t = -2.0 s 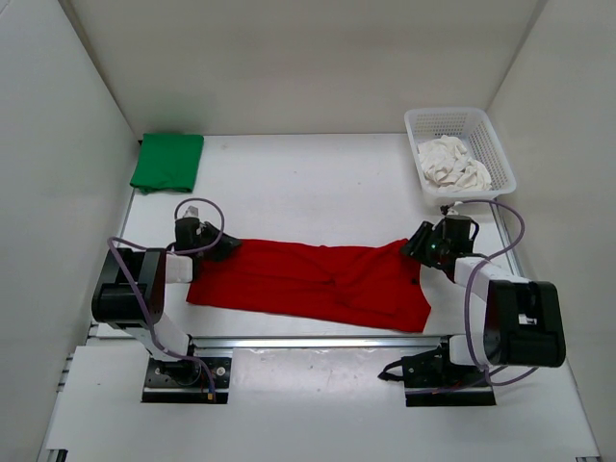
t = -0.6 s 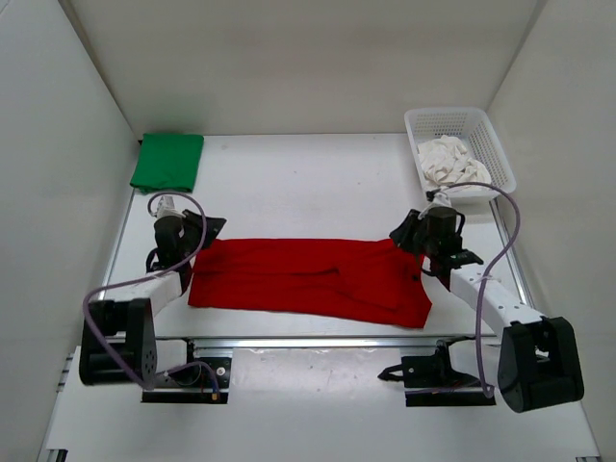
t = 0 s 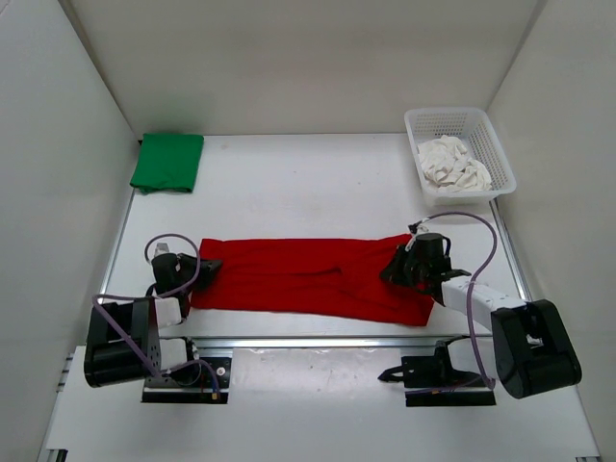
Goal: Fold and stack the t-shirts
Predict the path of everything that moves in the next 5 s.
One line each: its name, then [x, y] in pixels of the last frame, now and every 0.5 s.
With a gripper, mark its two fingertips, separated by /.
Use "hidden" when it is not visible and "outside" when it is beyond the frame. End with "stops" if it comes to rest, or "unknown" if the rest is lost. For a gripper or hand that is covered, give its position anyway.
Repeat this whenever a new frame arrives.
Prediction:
red t-shirt: [316, 278] [316, 277] [301, 251] [295, 236] [293, 232] [292, 232] [292, 228] [292, 226] [329, 232] [336, 233] [336, 234]
robot's left gripper: [219, 262]/[220, 261] [240, 228]/[244, 225] [268, 251]/[268, 251] [274, 260]/[274, 260] [281, 265]/[281, 265] [283, 263]/[283, 263] [290, 264]/[290, 264] [270, 257]/[270, 257] [278, 271]/[280, 271] [271, 291]/[285, 292] [281, 301]/[292, 303]
robot's right gripper: [381, 274]/[383, 275] [373, 264]/[375, 264] [330, 184]/[331, 185] [345, 140]/[348, 140] [368, 242]/[370, 243] [363, 199]/[365, 200] [346, 214]/[355, 216] [302, 249]/[310, 250] [352, 241]/[356, 243] [363, 272]/[373, 274] [356, 314]/[363, 316]

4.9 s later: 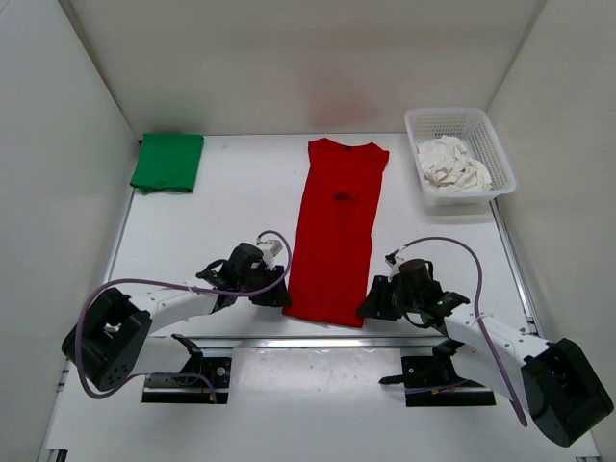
red t-shirt: [336, 233] [337, 238] [338, 226] [339, 215] [340, 212] [340, 212] [335, 219] [332, 228] [328, 237] stops
robot's left gripper: [280, 300]/[291, 302] [288, 312]/[288, 312] [288, 292]/[288, 292] [308, 220]/[308, 220] [306, 214]/[308, 213] [305, 224]/[309, 223] [302, 264]/[305, 263] [296, 282]/[300, 281] [294, 281]/[298, 280] [288, 284]/[292, 283] [272, 277]/[282, 275]
robot's right gripper: [356, 313]/[364, 314] [356, 325]/[358, 326] [364, 294]/[366, 295] [372, 232]/[374, 232] [374, 224]/[377, 225] [353, 222]/[355, 223] [333, 230]/[334, 230] [332, 231]/[334, 231] [325, 264]/[327, 263] [333, 229]/[335, 229] [338, 240]/[340, 240]

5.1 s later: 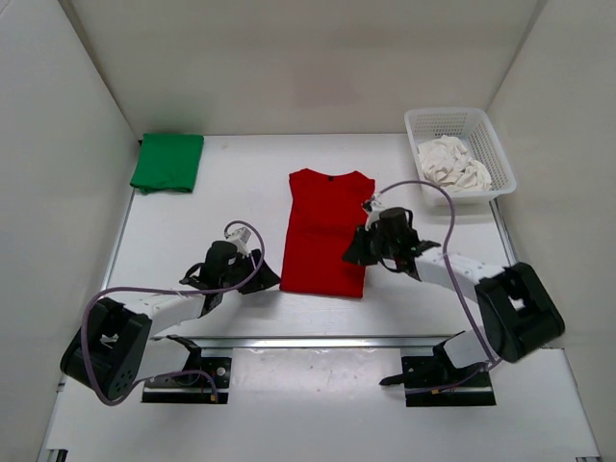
red t-shirt: [328, 234] [328, 234] [326, 238] [324, 243] [325, 225] [323, 220] [322, 220] [321, 222] [324, 222] [333, 218] [265, 112]
robot's left gripper: [268, 282]/[280, 279] [280, 284]/[287, 283] [283, 290]/[283, 290] [277, 286]/[277, 286] [292, 190]/[292, 190] [278, 194]/[287, 190] [304, 237]/[309, 236] [286, 256]/[302, 250] [267, 230]/[287, 221] [312, 212]/[312, 212] [252, 105]/[252, 105]
robot's right gripper: [342, 256]/[345, 256] [356, 293]/[365, 293] [358, 296]/[360, 296] [356, 290]/[358, 290] [366, 202]/[368, 202] [363, 186]/[372, 189] [348, 236]/[349, 237] [351, 240]/[354, 240] [347, 228]/[357, 229] [355, 235]/[364, 237] [357, 250]/[366, 252]

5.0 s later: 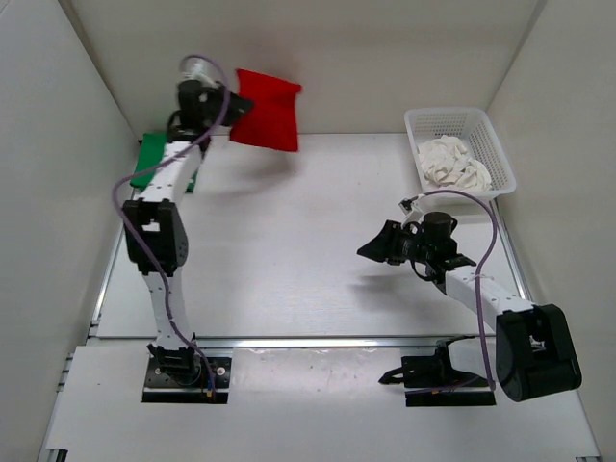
red t-shirt: [267, 111] [170, 171] stops
white t-shirt: [452, 165] [452, 165] [452, 165] [452, 163] [452, 157] [452, 151] [435, 137] [325, 234] [327, 308] stops
robot's left gripper: [251, 105]/[251, 105] [164, 218]/[167, 193] [209, 172]/[224, 154] [331, 253]/[352, 258] [329, 299]/[347, 307] [334, 300]/[339, 302] [312, 255]/[318, 255] [264, 244]/[273, 241] [260, 269]/[273, 267] [263, 301]/[282, 304] [280, 296]/[280, 296]
robot's right gripper: [357, 250]/[366, 252] [348, 260]/[357, 261] [369, 209]/[373, 210] [460, 158]/[473, 165] [442, 170]/[454, 177] [442, 167]/[444, 168] [424, 61]/[427, 60] [390, 88]/[392, 86] [388, 174]/[390, 176] [325, 236]/[331, 234] [327, 281]/[349, 271]

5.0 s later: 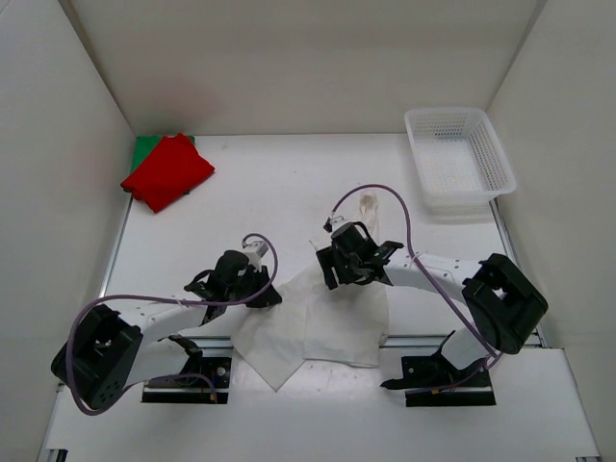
white t-shirt: [324, 308] [317, 287] [316, 279] [315, 275] [314, 273] [309, 264] [310, 247] [312, 248] [314, 249] [311, 229] [308, 209]
robot's left gripper: [280, 298]/[280, 298] [280, 269]/[280, 269] [278, 251]/[278, 251] [277, 247]/[277, 247] [275, 243]/[275, 243] [273, 240]/[273, 240] [252, 210]/[258, 203] [244, 246]/[256, 240] [239, 269]/[254, 262] [255, 250]/[255, 250] [236, 164]/[236, 164]
robot's right gripper: [327, 281]/[348, 271] [338, 268]/[341, 267] [297, 270]/[314, 261] [317, 261]/[319, 260] [308, 268]/[328, 259] [321, 267]/[324, 266] [379, 288]/[392, 291] [348, 276]/[355, 274] [350, 248]/[369, 246] [355, 272]/[357, 271] [390, 184]/[393, 183]

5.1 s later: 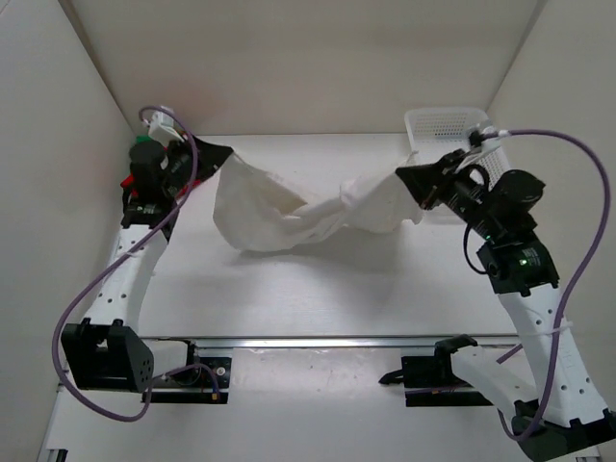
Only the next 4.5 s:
white t-shirt: [308, 207] [285, 243] [279, 175] [274, 184] [285, 223] [260, 243] [286, 252] [288, 240] [288, 235] [288, 235]
robot's left gripper: [230, 148]/[230, 148] [244, 132]/[244, 132] [218, 67]/[218, 67] [230, 67]/[230, 67] [236, 138]/[236, 138] [201, 129]/[201, 129] [233, 169]/[233, 169] [245, 172]/[267, 162] [215, 246]/[221, 242] [215, 275]/[223, 268]
robot's right gripper: [397, 168]/[399, 168] [384, 232]/[386, 231] [384, 173]/[387, 172] [391, 173]/[393, 173] [364, 190]/[366, 190] [359, 194]/[362, 193] [368, 191]/[370, 191] [366, 200]/[368, 200] [354, 217]/[356, 216] [352, 231]/[354, 230]

